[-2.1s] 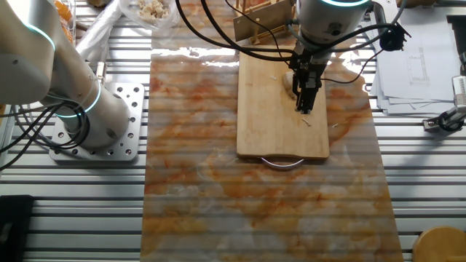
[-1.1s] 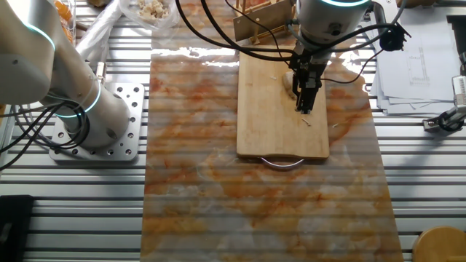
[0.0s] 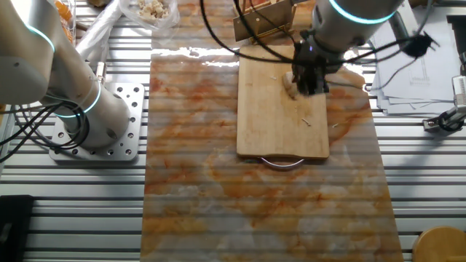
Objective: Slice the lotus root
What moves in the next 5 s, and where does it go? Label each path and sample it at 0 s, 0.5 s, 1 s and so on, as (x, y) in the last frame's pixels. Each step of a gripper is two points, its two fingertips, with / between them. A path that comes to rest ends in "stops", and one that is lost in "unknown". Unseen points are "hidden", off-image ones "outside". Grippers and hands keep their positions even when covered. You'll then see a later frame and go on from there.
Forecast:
gripper: (295, 76)/(299, 89) (303, 52)/(303, 52) (310, 43)/(310, 43) (312, 43)/(312, 43) (310, 42)/(310, 42) (307, 24)/(307, 24) (306, 25)/(306, 25) (306, 25)/(306, 25) (307, 21)/(307, 21) outside outside/(291, 3)

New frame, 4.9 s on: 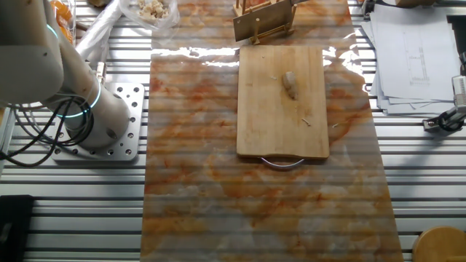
gripper: outside/(290, 3) outside/(291, 1) outside/(284, 6) (275, 1)/(282, 10) (274, 2)/(282, 10) (275, 2)/(283, 10) (276, 4)/(283, 12) (277, 10)/(284, 18) (277, 15)/(284, 23) (276, 18)/(283, 26) (272, 19)/(279, 27)

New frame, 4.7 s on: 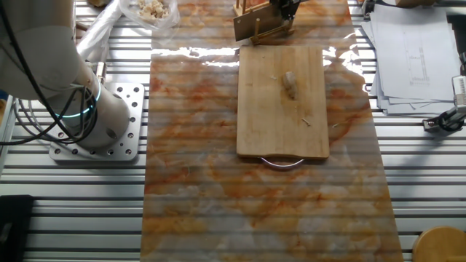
steel cleaver: (272, 15) (272, 15) (272, 15) (272, 15) (273, 15) (273, 13) (270, 7) (270, 6) (280, 15) (291, 24) (296, 33)
gripper: (274, 19)/(282, 26) (274, 21)/(278, 26) (273, 22)/(277, 26) (273, 22)/(276, 26) (274, 24)/(275, 24) (274, 20)/(274, 21) (271, 12)/(271, 13) (276, 5)/(276, 6) (294, 24)/(294, 25) (299, 38)/(299, 38) (299, 38)/(299, 38)

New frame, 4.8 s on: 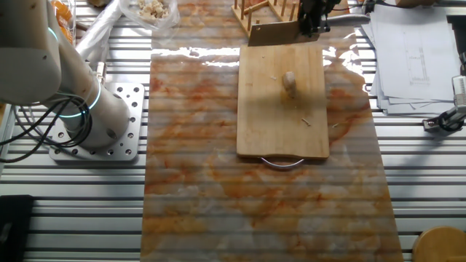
steel cleaver: (297, 30) (295, 38) (294, 46) (293, 53) (291, 60) (290, 63) (289, 65) (289, 69) (290, 71) (291, 62) (293, 68)
gripper: (298, 39)/(298, 39) (298, 38)/(298, 38) (295, 54)/(295, 55) (292, 63)/(292, 63) (290, 68)/(290, 68) (289, 70)/(289, 70) (287, 72)/(287, 73) (288, 76)/(288, 76) (288, 77)/(288, 77) (289, 68)/(289, 68) (292, 76)/(292, 76)

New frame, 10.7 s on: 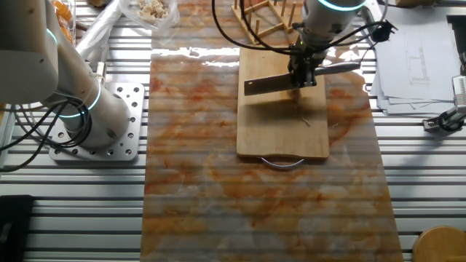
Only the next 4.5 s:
steel cleaver: (293, 79) (294, 82) (293, 85) (293, 87) (293, 87) stops
gripper: (291, 86)/(292, 86) (292, 90)/(292, 90) (292, 91)/(292, 92) (292, 89)/(292, 90) (293, 93)/(293, 93) stops

